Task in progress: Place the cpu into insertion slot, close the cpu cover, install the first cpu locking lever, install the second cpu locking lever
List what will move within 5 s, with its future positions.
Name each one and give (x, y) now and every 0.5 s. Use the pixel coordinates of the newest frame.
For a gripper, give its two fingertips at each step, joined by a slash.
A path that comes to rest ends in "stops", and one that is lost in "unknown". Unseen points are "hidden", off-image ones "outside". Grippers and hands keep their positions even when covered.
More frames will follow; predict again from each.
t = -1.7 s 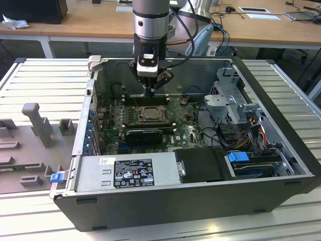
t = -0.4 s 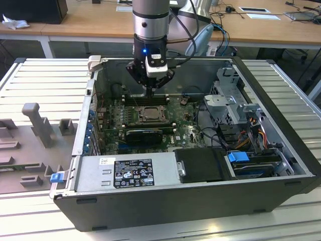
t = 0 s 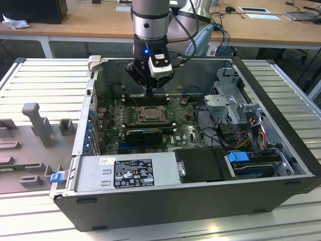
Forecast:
gripper: (150, 98)/(150, 98) (150, 98)/(150, 98) (150, 97)/(150, 97) (150, 97)/(150, 97) (148, 98)/(148, 98) (143, 98)/(142, 98) (142, 99)/(142, 99) (133, 100)/(132, 100) (127, 100)/(126, 100) (125, 99)/(125, 99) (126, 96)/(125, 96)

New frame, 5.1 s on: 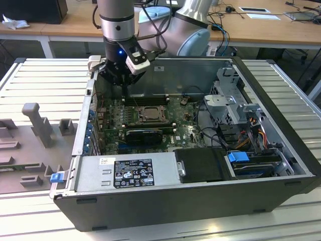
first metal CPU locking lever: (134, 99) (135, 99) (136, 99) (140, 99) (143, 100) (146, 101) (149, 101) stops
gripper: (126, 95)/(125, 95) (128, 95)/(128, 95) (132, 94)/(132, 94) (138, 94)/(138, 94) (146, 94)/(146, 94) (147, 94)/(147, 94) (149, 97)/(149, 97) (151, 98)/(151, 98) (153, 100)/(152, 100) (154, 101)/(153, 101) (155, 101)/(154, 101)

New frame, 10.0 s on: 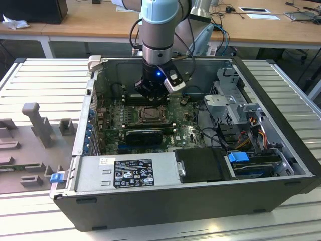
gripper: (155, 106)/(155, 106) (155, 106)/(155, 106) (155, 105)/(155, 105) (155, 102)/(155, 102) (155, 101)/(155, 101) (155, 100)/(155, 100) (156, 100)/(155, 100) (156, 100)/(155, 100) (156, 101)/(156, 101) stops

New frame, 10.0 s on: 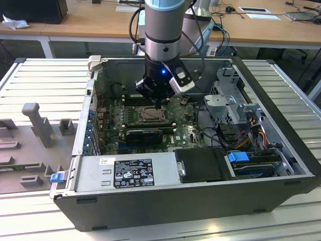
gripper: (157, 108)/(157, 108) (157, 110)/(157, 110) (157, 113)/(157, 113) (157, 114)/(157, 114) (155, 117)/(155, 117) (149, 117)/(149, 117) (146, 119)/(146, 119) (144, 122)/(144, 122) (143, 121)/(143, 121) (142, 121)/(142, 121) (139, 122)/(139, 122)

